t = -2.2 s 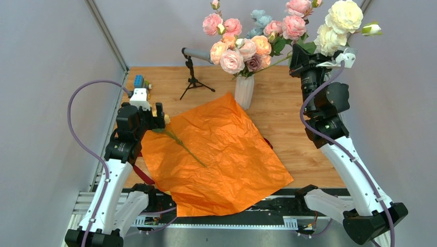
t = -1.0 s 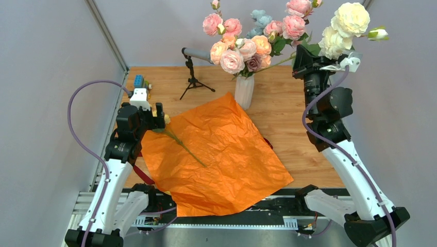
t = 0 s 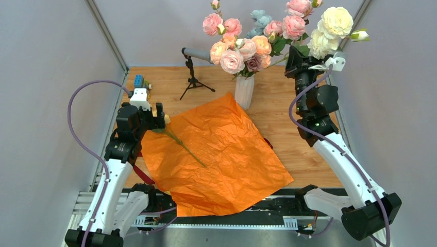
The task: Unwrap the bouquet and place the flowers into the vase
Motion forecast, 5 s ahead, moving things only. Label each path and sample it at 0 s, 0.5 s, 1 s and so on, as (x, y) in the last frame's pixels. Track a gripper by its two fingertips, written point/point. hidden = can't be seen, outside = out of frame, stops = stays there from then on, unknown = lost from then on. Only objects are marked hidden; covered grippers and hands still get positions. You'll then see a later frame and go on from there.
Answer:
cream rose stem: (325, 37) (312, 36) (306, 34) (299, 31) (292, 29) (284, 26) (282, 26) (282, 28) (287, 34) (288, 46) (283, 66)
robot's left gripper: (142, 113)/(163, 113) (142, 113)/(163, 113) (142, 113)/(163, 113) (143, 113)/(164, 114) (143, 113)/(164, 114) (144, 113)/(165, 114) (145, 113)/(165, 114) (145, 113)/(165, 114) (145, 113)/(165, 114) (145, 114)/(166, 115) (157, 137)/(174, 132)
robot's right gripper: (293, 47)/(294, 47) (282, 48)/(283, 48) (278, 47)/(279, 47) (277, 45)/(278, 45) (276, 44)/(277, 44) (269, 46)/(270, 46) (264, 49)/(265, 49) (263, 50)/(265, 50) (260, 59)/(268, 58) (259, 73)/(278, 69) (267, 89)/(288, 86)

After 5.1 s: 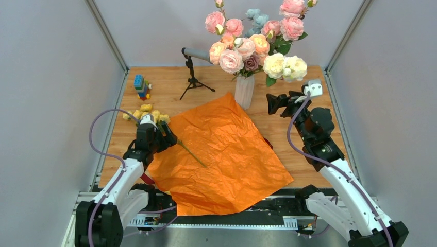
yellow rose stem: (154, 124) (154, 124) (154, 124) (153, 122) (153, 123) (156, 126) (158, 128) (155, 127) (150, 122) (148, 81) (142, 75)
robot's left gripper: (161, 144)/(176, 137) (168, 141)/(178, 133) (171, 136)/(177, 130) (171, 130)/(171, 130) (165, 129)/(165, 129) (175, 136)/(175, 136) (177, 137)/(177, 137) (177, 137)/(177, 137) (172, 135)/(182, 131) (164, 124)/(177, 121) (180, 122)/(183, 122)
robot's right gripper: (267, 94)/(288, 91) (263, 104)/(282, 100) (262, 105)/(280, 101) (263, 109)/(281, 105) (259, 113)/(276, 108) (229, 138)/(240, 133) (203, 151)/(211, 147) (190, 165)/(195, 163) (190, 165)/(191, 165) (189, 146)/(189, 145) (188, 148)/(189, 148)

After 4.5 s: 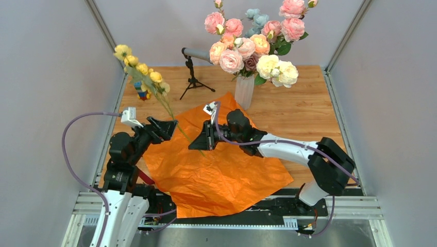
yellow rose stem: (149, 82) (141, 75) (148, 75) (161, 78) (174, 78) (186, 73) (199, 68) (211, 63) (223, 57) (235, 52) (247, 47)
robot's left gripper: (164, 123)/(177, 120) (179, 122)/(183, 122) (185, 126)/(185, 126) (196, 138)/(196, 138) (198, 139)/(198, 139) (185, 122)/(196, 133) (157, 118)/(176, 123) stops
robot's right gripper: (188, 147)/(189, 147) (189, 148)/(189, 147) (189, 140)/(197, 127) (173, 120)/(180, 105) (176, 116)/(176, 115) (201, 95)/(201, 95) (224, 61)/(225, 61) (236, 51)/(237, 51) (240, 50)/(241, 50) (242, 51)/(243, 51) (244, 53)/(245, 52)

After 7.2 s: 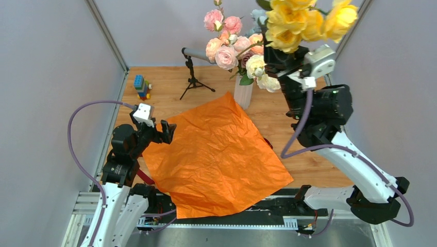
yellow rose stem: (302, 24) (306, 26) (310, 28) (314, 30) (319, 32) (314, 32) (307, 31) (299, 31) (296, 30) (291, 27) (277, 29)
robot's left gripper: (156, 119)/(176, 124) (157, 119)/(176, 125) (159, 120)/(178, 125) (159, 121)/(178, 126) (169, 113)/(186, 118) (216, 96)/(231, 104) (231, 81)/(246, 91) (236, 77)/(251, 87) (238, 79)/(252, 88) stops
robot's right gripper: (264, 25)/(265, 24) outside (316, 16)/(317, 16) (295, 41)/(296, 41) (291, 39)/(292, 39) (283, 40)/(284, 40) (280, 41)/(281, 41) (275, 42)/(276, 42) (274, 43)/(274, 43) (271, 39)/(271, 39) (259, 48)/(260, 48)

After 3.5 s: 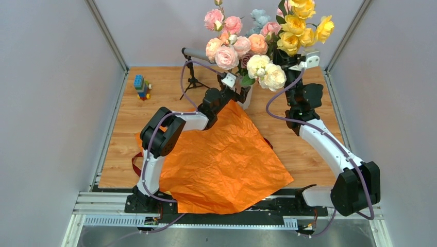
cream rose stem: (264, 73) (262, 74) (260, 75) (260, 75) (255, 74) (251, 73) (253, 73) (255, 75) (254, 76) (251, 73) (251, 73)
yellow rose stem: (299, 31) (296, 30) (291, 27) (276, 29) (274, 34) (280, 43) (289, 49) (292, 51) (294, 52) (290, 48) (290, 48)
robot's left gripper: (236, 77)/(251, 87) (238, 79)/(252, 88) (239, 79)/(252, 88) (239, 80)/(252, 89) (240, 80)/(252, 89) (240, 79)/(252, 88) (240, 79)/(253, 88) (238, 80)/(251, 89) (238, 80)/(251, 90) (234, 88)/(247, 99) (228, 92)/(242, 103)
robot's right gripper: (275, 42)/(276, 42) (274, 43)/(274, 43) (270, 39)/(271, 39) (259, 48)/(260, 48) (256, 52)/(257, 52) (253, 66)/(265, 62) (257, 84)/(275, 80) (259, 89)/(278, 85) (259, 89)/(278, 86) (260, 89)/(279, 86) (263, 90)/(282, 87)

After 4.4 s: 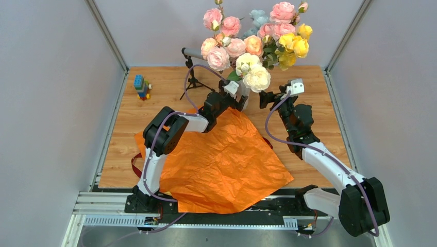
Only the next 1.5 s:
robot's left gripper: (235, 86)/(248, 97) (231, 93)/(244, 103) (211, 89)/(228, 98) (172, 99)/(192, 102)
robot's right gripper: (260, 90)/(279, 86) (261, 89)/(280, 86) (270, 94)/(291, 93) (280, 100)/(303, 101)

